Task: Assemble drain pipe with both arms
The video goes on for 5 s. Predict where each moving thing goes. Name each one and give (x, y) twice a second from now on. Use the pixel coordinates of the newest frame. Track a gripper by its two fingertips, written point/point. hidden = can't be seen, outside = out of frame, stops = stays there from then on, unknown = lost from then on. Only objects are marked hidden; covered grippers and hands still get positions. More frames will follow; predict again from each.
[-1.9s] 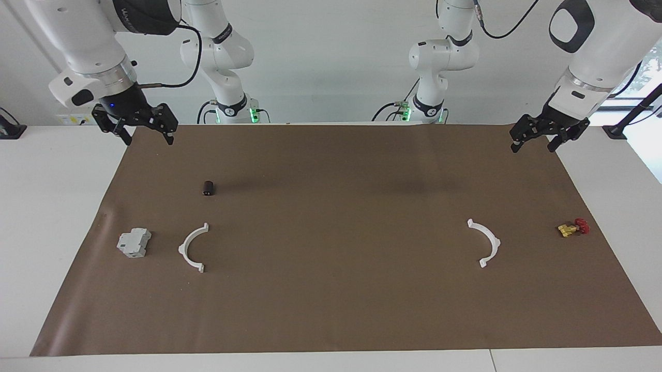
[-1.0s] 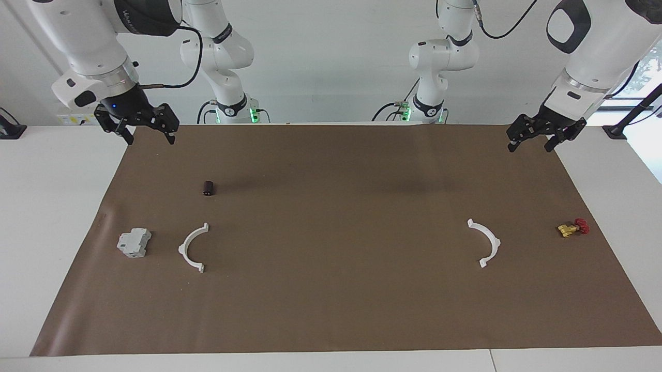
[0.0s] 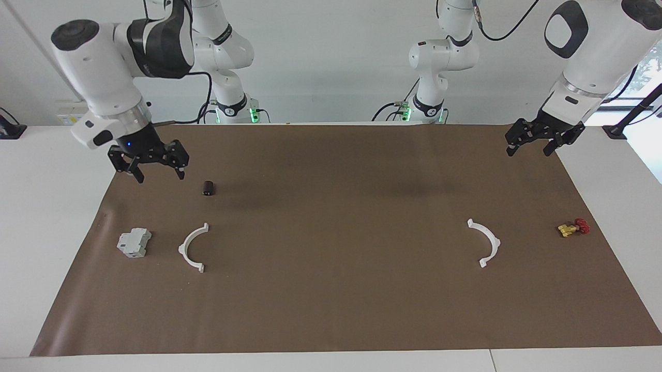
white half-ring pipe clamp: (192, 247) (192, 247) (192, 247) (192, 247) (192, 247) (199, 246) (238, 241) (295, 231) (334, 226) (352, 227) (351, 232)
white half-ring pipe clamp: (486, 243) (486, 243) (486, 243) (485, 242) (484, 241) (489, 237) (484, 228) (462, 225) (457, 225) stops
robot's left gripper: (513, 153)/(547, 153) (510, 171)/(543, 170) (495, 216)/(525, 215) (482, 239)/(509, 238) (488, 242)/(498, 241) (496, 240)/(502, 239) (497, 227)/(503, 226) (466, 225)/(472, 224) stops
robot's right gripper: (143, 180)/(181, 177) (158, 241)/(192, 237) (163, 262)/(195, 258) (168, 258)/(197, 254) (172, 254)/(197, 251) (186, 252)/(192, 251) (215, 250)/(222, 248) (285, 235)/(292, 234) (322, 232)/(328, 232) (339, 230)/(346, 229) (334, 234)/(351, 233)

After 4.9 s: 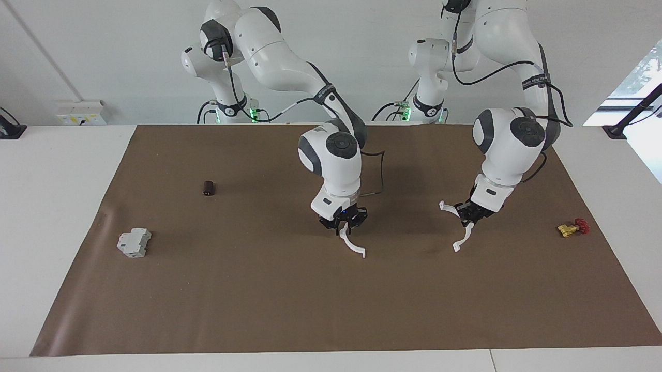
white half-ring pipe clamp: (458, 225) (453, 225) (432, 231) (400, 241) (384, 243) (379, 240) (377, 239) (374, 238) stops
robot's left gripper: (466, 225)/(472, 224) (465, 225)/(472, 224) (440, 229)/(447, 228) (406, 244)/(413, 243) (390, 246)/(396, 245) (385, 243)/(391, 243) (384, 243)/(390, 243) (381, 240)/(387, 240) (375, 236)/(385, 236) (363, 233)/(391, 233) (389, 230)/(418, 227)
robot's right gripper: (338, 234)/(348, 233) (311, 235)/(341, 233) (227, 227)/(262, 226) (152, 175)/(191, 177) (144, 150)/(181, 152) (140, 151)/(178, 151) (139, 150)/(176, 151) (137, 150)/(174, 151) (137, 150)/(174, 151) (135, 147)/(173, 147) (134, 136)/(172, 136)

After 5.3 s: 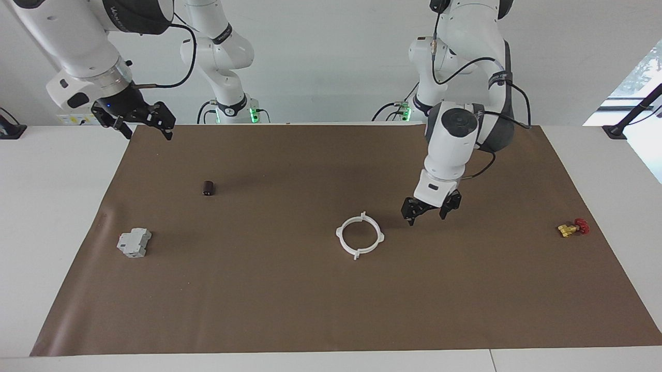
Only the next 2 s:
robot's left gripper: (413, 224)/(442, 218) (462, 217)/(490, 209) (506, 187)/(537, 182) (528, 155)/(560, 150) (528, 145)/(560, 141)

